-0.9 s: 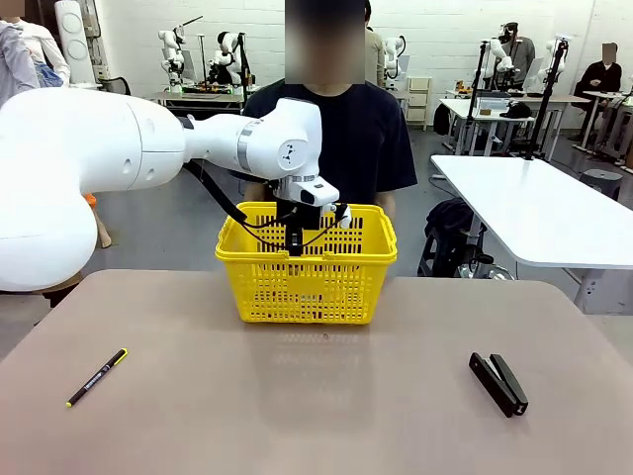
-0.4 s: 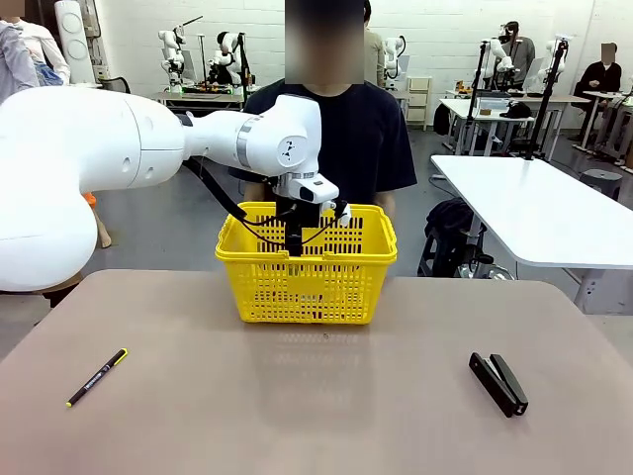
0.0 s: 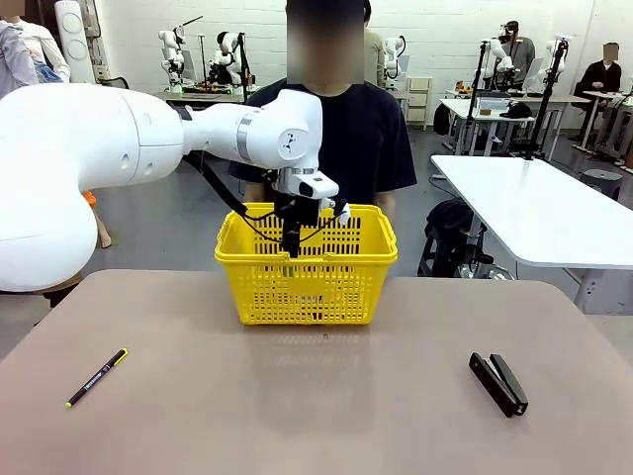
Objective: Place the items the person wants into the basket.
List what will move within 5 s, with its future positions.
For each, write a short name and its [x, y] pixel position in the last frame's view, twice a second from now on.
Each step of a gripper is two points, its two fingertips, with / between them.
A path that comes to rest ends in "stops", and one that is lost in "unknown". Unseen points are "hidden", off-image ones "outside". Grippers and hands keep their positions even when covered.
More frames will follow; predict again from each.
robot's left gripper: [289, 276]/[289, 258] [269, 203]/[274, 188] [247, 215]/[256, 195] [244, 221]/[253, 199] [252, 210]/[260, 187] [86, 131]/[111, 101] outside outside outside stops

